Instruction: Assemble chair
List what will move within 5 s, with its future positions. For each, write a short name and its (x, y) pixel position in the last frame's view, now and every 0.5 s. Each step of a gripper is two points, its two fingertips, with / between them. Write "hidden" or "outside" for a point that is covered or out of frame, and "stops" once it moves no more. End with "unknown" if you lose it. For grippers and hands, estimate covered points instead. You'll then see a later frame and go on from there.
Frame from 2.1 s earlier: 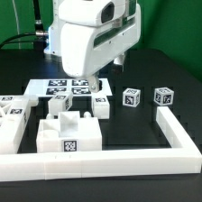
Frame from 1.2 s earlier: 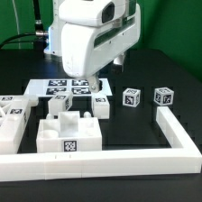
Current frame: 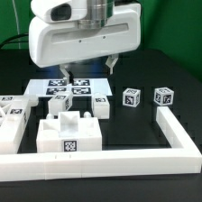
white chair seat: (69, 134) (69, 134) (69, 134) (69, 134) (69, 134) (69, 134) (71, 134) (79, 135) (88, 136) (97, 137) (108, 139)
gripper: (71, 82)/(103, 76) (72, 81)/(106, 78) (63, 92)/(101, 88) (63, 98)/(102, 93) (66, 123)/(105, 118) (73, 132)/(111, 127) (85, 131)/(100, 129) (92, 130)/(94, 130) (98, 130)/(100, 129) (129, 136)/(131, 136) (148, 139)/(150, 139)

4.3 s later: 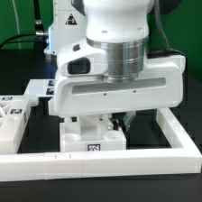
white chair seat: (92, 137) (104, 138) (115, 140) (126, 141) stops
gripper: (119, 133)/(121, 133) (142, 139)/(144, 139) (153, 139)/(155, 139) (143, 136)/(156, 135) (120, 112)/(160, 106) (115, 108)/(153, 102) (90, 102)/(124, 97) (88, 99)/(122, 95) (86, 97)/(119, 93) (86, 108)/(118, 104) (87, 113)/(119, 109)

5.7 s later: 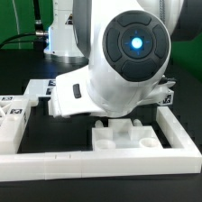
white chair leg: hidden (110, 90) (111, 94) (111, 92) (112, 82) (117, 87) (128, 89) (142, 94) (151, 106) (156, 117) (156, 121)
gripper: (97, 109)/(112, 107) (102, 94)/(117, 91) (104, 97)/(120, 94) (104, 94)/(121, 91) (104, 80)/(123, 78) (101, 80)/(121, 78) (128, 78)/(150, 76) (131, 81)/(153, 79) (143, 97)/(163, 95) (150, 107)/(170, 105) (149, 113)/(168, 111)

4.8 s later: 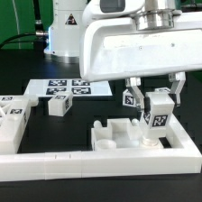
white chair seat: (125, 140) (125, 140) (126, 140) (127, 140) (127, 140) (127, 140) (127, 140) (128, 140) (131, 140) (133, 140) (137, 140)
white chair leg: (157, 120) (156, 123) (155, 124) (155, 124) (155, 124) (155, 124) (155, 124) (155, 124) (156, 124) (157, 124) (160, 124)
gripper: (149, 110)/(168, 107) (149, 113)/(168, 110) (143, 113)/(174, 109) (133, 113)/(176, 107) (128, 98)/(172, 93) (131, 106)/(174, 98) (135, 115)/(177, 105) (133, 119)/(174, 109) (145, 116)/(163, 112) (144, 114)/(165, 113) (153, 113)/(173, 116)

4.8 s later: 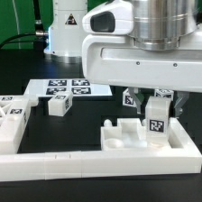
white chair seat: (135, 140) (140, 140) (146, 140) stops
white chair leg: (158, 124) (163, 123) (169, 123) stops
gripper: (149, 113)/(169, 115) (160, 111)/(178, 117) (159, 109)/(182, 118) (147, 112)/(194, 117) (152, 116)/(197, 111) (154, 120)/(193, 107) (160, 119)/(182, 111) (163, 118)/(181, 112) (161, 115)/(182, 116) (162, 113)/(181, 118) (157, 111)/(187, 120)

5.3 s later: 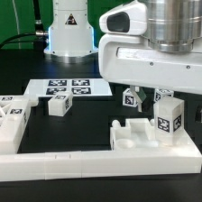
gripper: (150, 112)/(195, 119) (152, 118)/(197, 112) (157, 122)/(192, 107) (166, 118)/(181, 111) (162, 117)/(182, 113) (161, 114)/(182, 115) (161, 113)/(180, 117) (161, 113)/(177, 120) (149, 108)/(191, 120) (146, 112)/(192, 115) (159, 112)/(199, 105)

